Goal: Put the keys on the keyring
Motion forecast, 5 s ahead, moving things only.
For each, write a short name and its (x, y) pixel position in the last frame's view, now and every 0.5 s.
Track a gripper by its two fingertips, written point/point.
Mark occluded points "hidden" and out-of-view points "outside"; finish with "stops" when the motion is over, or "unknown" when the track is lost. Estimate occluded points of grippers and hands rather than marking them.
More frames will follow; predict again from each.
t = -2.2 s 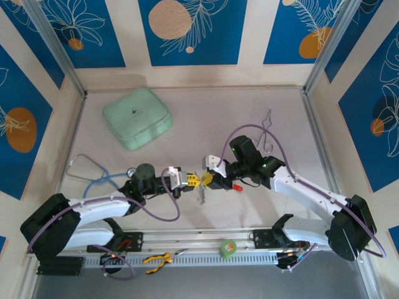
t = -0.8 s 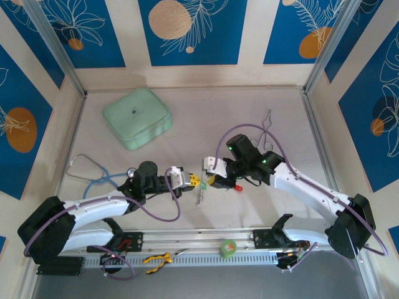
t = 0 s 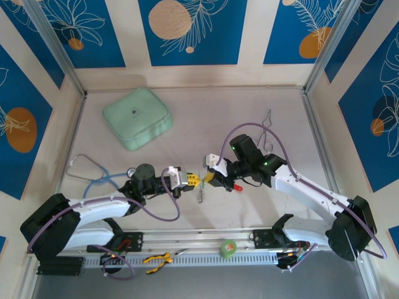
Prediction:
robot's right gripper: (206, 180)/(206, 180) (206, 183)/(207, 177) (205, 179)/(205, 178) (206, 181)/(206, 180) (205, 182)/(205, 181) (209, 184)/(209, 178) (207, 181)/(207, 180) (206, 181)/(206, 180) (206, 179)/(206, 177) (210, 188)/(211, 181) (208, 187)/(208, 180)

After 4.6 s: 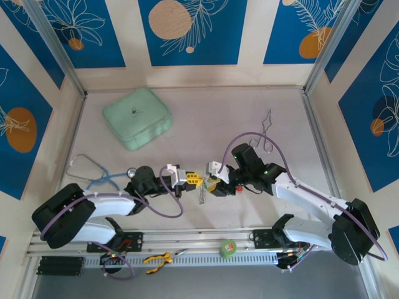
metal key holder with rings: (203, 188) (203, 188) (203, 188) (203, 188) (203, 188) (201, 188) (199, 186) (194, 188) (195, 187) (200, 186) (202, 187)
robot's right gripper: (209, 189)/(209, 182) (208, 185)/(209, 180) (206, 182)/(207, 176) (206, 179)/(206, 179) (211, 175)/(211, 175) (209, 183)/(211, 175) (203, 185)/(205, 177) (201, 185)/(201, 180) (205, 182)/(205, 181) (208, 180)/(208, 180) (209, 180)/(209, 180)

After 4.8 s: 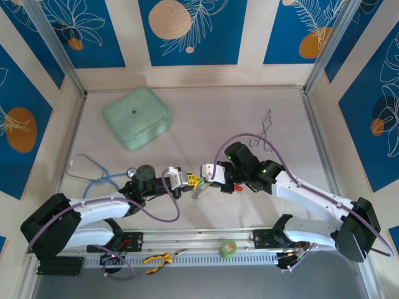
metal key holder with rings: (200, 188) (205, 186) (173, 164) (171, 166) (182, 173) (193, 178) (193, 178) (193, 178) (194, 179) (189, 178) (184, 178)
key with green tag: (202, 183) (201, 177) (172, 156) (184, 168) (201, 180) (216, 190) (216, 190) (216, 190) (215, 190) (209, 189) (204, 186)
robot's left gripper: (199, 180)/(199, 181) (192, 173)/(196, 185) (156, 151)/(168, 160) (138, 152)/(152, 157) (150, 155)/(163, 161) (154, 151)/(174, 159) (167, 164)/(182, 170) (184, 176)/(194, 180) (186, 182)/(193, 184) (186, 181)/(187, 181) (182, 184)/(182, 184)
robot's right gripper: (209, 180)/(209, 180) (210, 177)/(210, 177) (181, 157)/(181, 157) (184, 167)/(184, 167) (218, 183)/(217, 177) (220, 159)/(224, 151) (225, 161)/(231, 161) (222, 173)/(226, 174) (221, 180)/(225, 180) (209, 183)/(212, 183) (195, 182)/(200, 182)

